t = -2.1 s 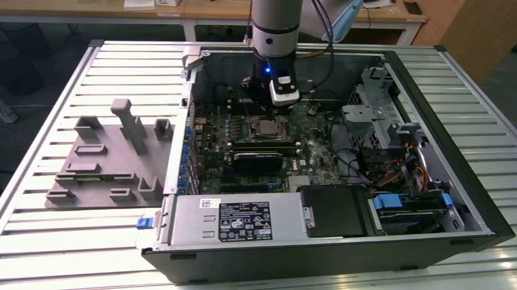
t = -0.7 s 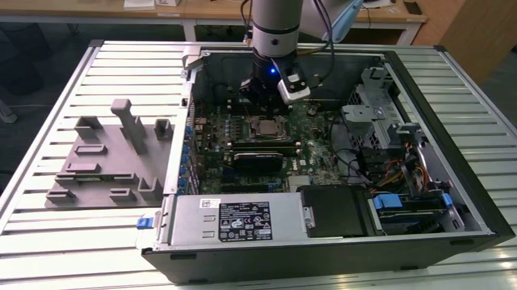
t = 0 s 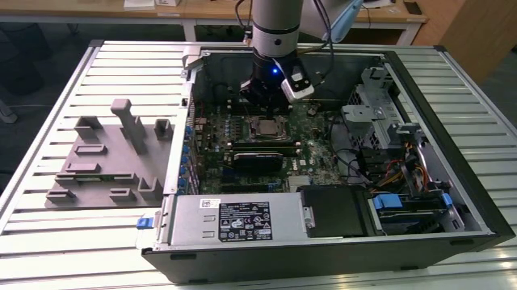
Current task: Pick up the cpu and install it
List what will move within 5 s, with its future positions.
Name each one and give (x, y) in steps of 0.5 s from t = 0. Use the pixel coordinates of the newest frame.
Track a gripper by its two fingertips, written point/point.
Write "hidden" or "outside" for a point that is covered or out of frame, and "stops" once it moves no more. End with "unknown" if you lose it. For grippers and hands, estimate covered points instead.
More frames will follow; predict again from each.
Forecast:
gripper: (269, 117)/(269, 117) (269, 117)/(269, 117) (269, 118)/(269, 118) (268, 118)/(268, 118) (266, 118)/(265, 118) (264, 120)/(263, 120) (261, 121)/(261, 121) (259, 122)/(259, 122) (259, 124)/(258, 124) stops

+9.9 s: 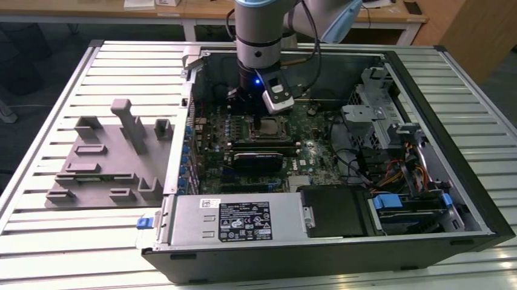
gripper: (258, 125)/(257, 125) (258, 123)/(258, 123) (258, 120)/(258, 120) (258, 117)/(258, 116) (258, 116)/(258, 116) (261, 116)/(261, 116) (267, 116)/(267, 116) (270, 116)/(270, 116) (270, 113)/(270, 113) stops

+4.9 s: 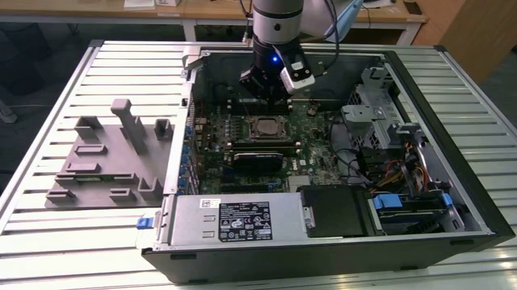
gripper: (271, 111)/(271, 111) (271, 111)/(270, 111) (270, 111)/(269, 111) (267, 111)/(266, 111) (264, 111)/(264, 111) (261, 111)/(261, 111) (257, 111)/(257, 111) (254, 111)/(253, 111) (249, 111)/(249, 111) (244, 111)/(244, 111) (239, 111)/(239, 111)

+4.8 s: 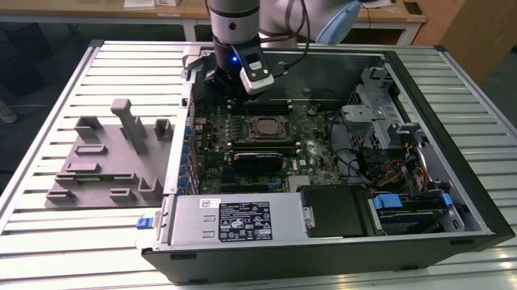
thin metal CPU socket lever: (246, 109) (246, 109) (246, 109) (246, 109) (246, 109) (246, 109) (246, 109) (249, 108) (254, 108) (260, 110) (263, 111)
gripper: (241, 111)/(241, 111) (235, 111)/(235, 111) (234, 109)/(234, 109) (234, 103)/(234, 103) (234, 99)/(234, 99) (234, 98)/(234, 98) (237, 98)/(237, 98) (243, 98)/(243, 98) (251, 98)/(251, 98) (259, 98)/(259, 98) (265, 98)/(265, 98)

